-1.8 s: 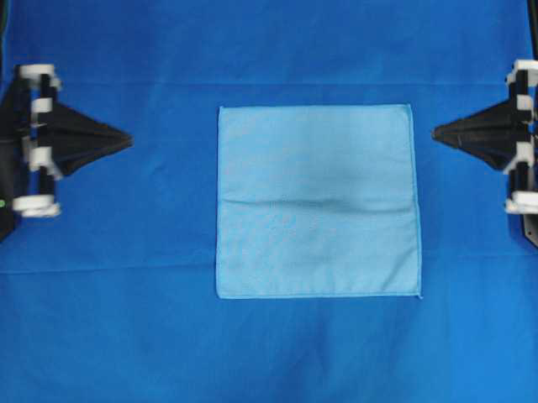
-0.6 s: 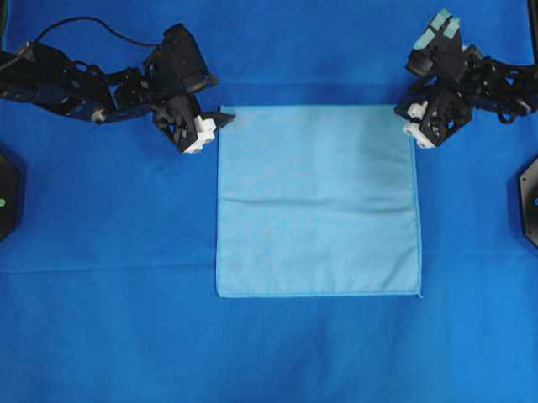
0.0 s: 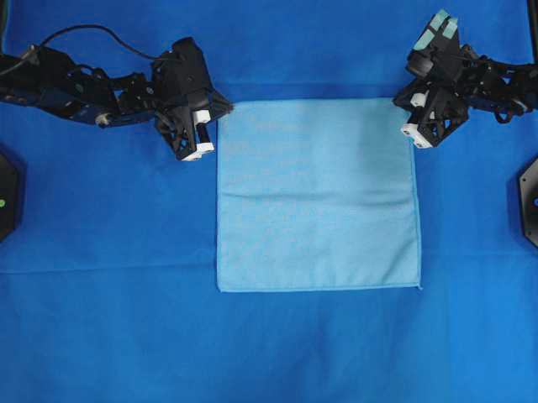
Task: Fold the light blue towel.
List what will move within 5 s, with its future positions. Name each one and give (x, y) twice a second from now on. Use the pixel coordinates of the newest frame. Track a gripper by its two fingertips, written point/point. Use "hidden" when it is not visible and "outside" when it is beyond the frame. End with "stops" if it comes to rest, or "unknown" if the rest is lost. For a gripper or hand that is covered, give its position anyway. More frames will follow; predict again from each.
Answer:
light blue towel: (318, 195) (317, 189) (318, 198) (318, 219) (318, 233) (318, 236) (318, 237) (318, 238) (318, 236) (319, 231) (322, 207)
robot's left gripper: (225, 107)/(227, 113) (229, 87)/(231, 94) (225, 117)/(226, 123) (227, 202)/(226, 209) (229, 256)/(227, 263) (232, 264)/(231, 272) (239, 238)/(228, 286) (234, 185)/(232, 230) (232, 177)/(232, 219) (231, 192)/(231, 206) (226, 191)/(226, 199)
robot's right gripper: (397, 106)/(405, 94) (406, 90)/(414, 78) (407, 110)/(414, 97) (403, 199)/(408, 185) (403, 261)/(406, 246) (399, 268)/(402, 253) (400, 281)/(406, 235) (396, 215)/(411, 173) (389, 210)/(406, 171) (395, 199)/(403, 181) (402, 189)/(408, 175)

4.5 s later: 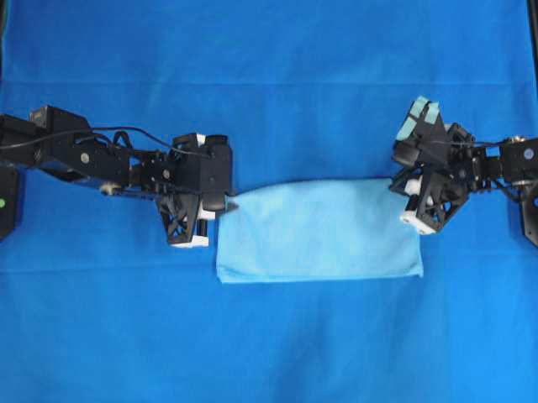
light blue towel: (319, 231) (322, 207) (324, 183) (332, 167) (346, 163) (343, 158) (367, 159) (392, 161) (366, 169) (329, 175) (316, 176)
robot's left gripper: (231, 192)/(231, 206) (227, 191)/(226, 200) (218, 168)/(217, 177) (218, 163)/(218, 173) (269, 222)/(267, 232) (324, 249)/(322, 259) (343, 253)/(341, 263) (399, 258)/(397, 268) (362, 257)/(361, 267) (296, 257)/(295, 266) (294, 254)/(290, 290)
robot's right gripper: (395, 200)/(403, 181) (401, 190)/(407, 176) (420, 156)/(426, 140) (427, 143)/(434, 127) (407, 81)/(417, 66) (352, 51)/(361, 35) (348, 48)/(358, 32) (393, 52)/(404, 36) (352, 74)/(360, 59) (288, 77)/(294, 62) (287, 87)/(300, 56)

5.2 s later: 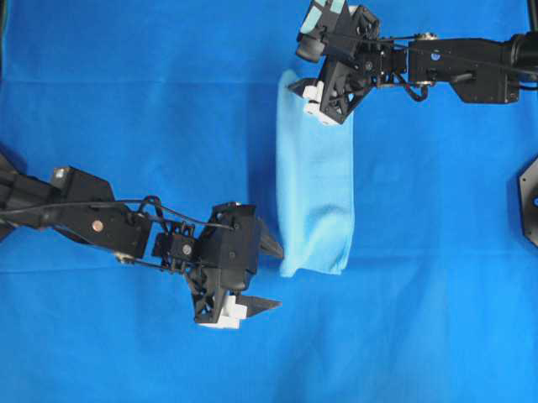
light blue towel: (315, 176) (307, 179) (303, 181) (303, 181) (303, 181) (302, 179) (302, 174) (302, 170) (299, 167) (294, 149) (293, 168)
robot's left gripper: (287, 253)/(279, 310) (228, 234)/(218, 292) (172, 162)/(163, 226) (134, 120)/(133, 181) (154, 106)/(158, 167) (226, 76)/(240, 124) (254, 71)/(271, 113) (265, 88)/(268, 97) (266, 74)/(268, 80) (262, 56)/(265, 63) (253, 96)/(255, 104)
robot's right gripper: (286, 91)/(306, 44) (307, 93)/(327, 45) (361, 135)/(377, 81) (398, 147)/(409, 90) (384, 125)/(402, 74) (342, 99)/(364, 56) (335, 105)/(357, 67) (344, 97)/(352, 83) (349, 89)/(357, 76) (350, 69)/(358, 55) (345, 91)/(352, 74)

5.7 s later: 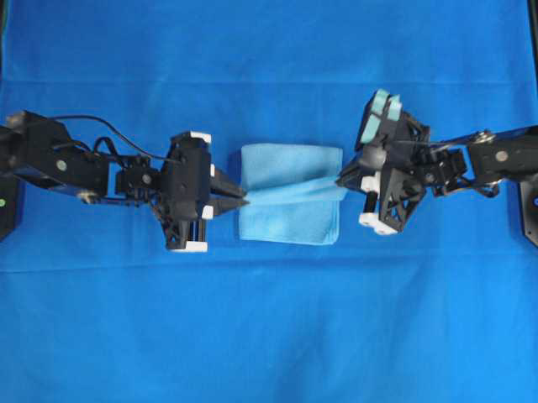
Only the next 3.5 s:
robot's left gripper: (245, 200)/(244, 208) (249, 217)/(248, 226) (251, 191)/(245, 240) (215, 172)/(208, 225) (123, 140)/(117, 198) (80, 130)/(79, 182) (79, 131)/(78, 183) unknown
robot's right gripper: (341, 188)/(346, 171) (336, 208)/(340, 191) (327, 222)/(338, 177) (362, 207)/(373, 154) (423, 181)/(433, 124) (458, 179)/(466, 126) (458, 178)/(466, 126) unknown

